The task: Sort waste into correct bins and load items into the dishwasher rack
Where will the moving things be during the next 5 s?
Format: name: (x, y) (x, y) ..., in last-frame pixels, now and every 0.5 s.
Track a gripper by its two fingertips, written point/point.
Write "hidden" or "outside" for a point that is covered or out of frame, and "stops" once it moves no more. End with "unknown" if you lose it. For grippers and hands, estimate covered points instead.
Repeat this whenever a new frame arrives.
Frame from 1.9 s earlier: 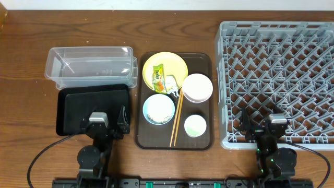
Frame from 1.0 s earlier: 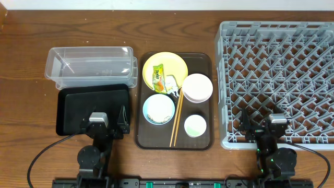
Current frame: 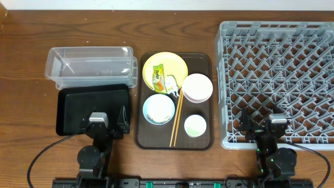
robot's left gripper: (97, 107)/(123, 108) (97, 107)/(123, 108) (97, 106)/(124, 108) (101, 111)/(126, 111) (102, 105)/(128, 105) (101, 100)/(128, 99) (108, 76)/(134, 76) (137, 58)/(158, 60) (150, 72)/(168, 74) (151, 81)/(166, 83) (157, 79)/(158, 79)
robot's right gripper: (244, 107)/(273, 106) (244, 107)/(273, 106) (244, 107)/(273, 106) (245, 108)/(274, 108) (248, 106)/(277, 107) (246, 99)/(276, 101) (243, 97)/(272, 98) stops

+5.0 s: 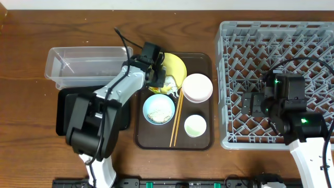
green and orange snack wrapper: (157, 79) (124, 68) (108, 66) (110, 68) stops
crumpled white tissue: (172, 86) (172, 86) (172, 86) (172, 86) (172, 86) (171, 86) (160, 86) (121, 77) (91, 72) hidden (90, 70)
robot's left gripper: (157, 79)/(158, 79) (127, 50)/(128, 50) (100, 61)/(102, 59) (107, 59)/(115, 51) (156, 71)/(168, 67) (164, 81)/(175, 79) (162, 74)/(164, 73) (109, 47)/(112, 46) (90, 60)/(101, 52) (116, 68)/(131, 64) (160, 96)/(174, 99)

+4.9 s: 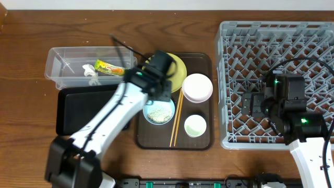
light blue bowl: (159, 109) (159, 109) (159, 109) (159, 109) (159, 109) (159, 109) (147, 103) (128, 98) (110, 96) (108, 93) (109, 93)
leftover rice: (159, 111) (159, 111) (159, 111) (159, 111) (159, 111) (159, 111) hidden hidden (107, 102) (103, 105) (104, 109)
robot's left gripper: (154, 91)/(168, 93) (170, 109)/(182, 113) (172, 112)/(179, 114) (173, 112)/(179, 113) (172, 115)/(177, 117) (173, 116)/(174, 116) (169, 114)/(170, 114) (140, 95)/(140, 95) (115, 87)/(115, 87) (104, 82)/(104, 81) (102, 81)/(101, 80)

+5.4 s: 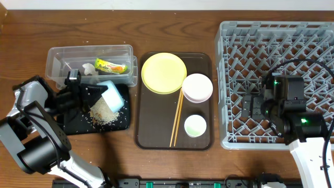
light blue bowl: (111, 97) (108, 96) (105, 95) (101, 91) (101, 91) (101, 91) (109, 92) (129, 94) (145, 99) (150, 104) (157, 107)
robot's left gripper: (106, 88)/(106, 88) (107, 90)/(107, 90) (99, 89)/(99, 88) (93, 84)/(93, 83) (93, 84)/(93, 83) (93, 84)/(93, 83) (98, 86)/(98, 85) (134, 94)/(134, 94) (153, 102)/(153, 102) (166, 108)/(167, 108) (172, 113)/(172, 113)

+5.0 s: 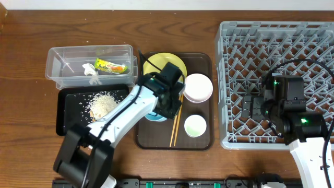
white cup: (195, 126) (195, 126) (195, 126) (195, 122) (193, 102) (191, 82) (191, 66) (196, 70) (201, 72) (203, 72) (211, 68)
robot's left gripper: (172, 113)/(172, 113) (167, 114)/(177, 118) (175, 105)/(187, 112) (188, 124)/(192, 127) (181, 109)/(181, 110) (167, 66)/(167, 66) (185, 72)/(185, 72) (186, 73)/(186, 73) (193, 79)/(194, 78) stops
robot's right gripper: (243, 101)/(272, 102) (243, 101)/(272, 102) (243, 101)/(272, 102) (243, 101)/(271, 102) (244, 98)/(274, 99) (234, 89)/(261, 88) (205, 90)/(218, 78) (202, 87)/(203, 66) (200, 86)/(200, 68) (200, 83)/(200, 69) (200, 82)/(200, 70)

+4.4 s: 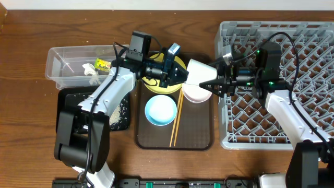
white cup: (201, 73) (209, 69) (218, 64) (226, 60) (263, 80) (282, 101) (285, 115) (284, 116) (284, 116) hidden hidden
robot's left gripper: (193, 79)/(194, 79) (193, 79)/(194, 78) (184, 78)/(189, 74) (151, 72)/(158, 68) (128, 75)/(138, 72) (126, 76)/(137, 73) (126, 76)/(137, 73) (122, 82)/(135, 79) (118, 86)/(132, 83) (109, 93)/(124, 90) (109, 95)/(124, 91)
robot's right gripper: (200, 84)/(200, 69) (200, 82)/(200, 70) (201, 74)/(205, 65) (224, 65)/(234, 61) (259, 86)/(274, 88) (286, 102)/(302, 108) (278, 112)/(294, 118) (274, 110)/(301, 121) (262, 73)/(279, 77) (205, 68)/(216, 64) (200, 77)/(209, 73)

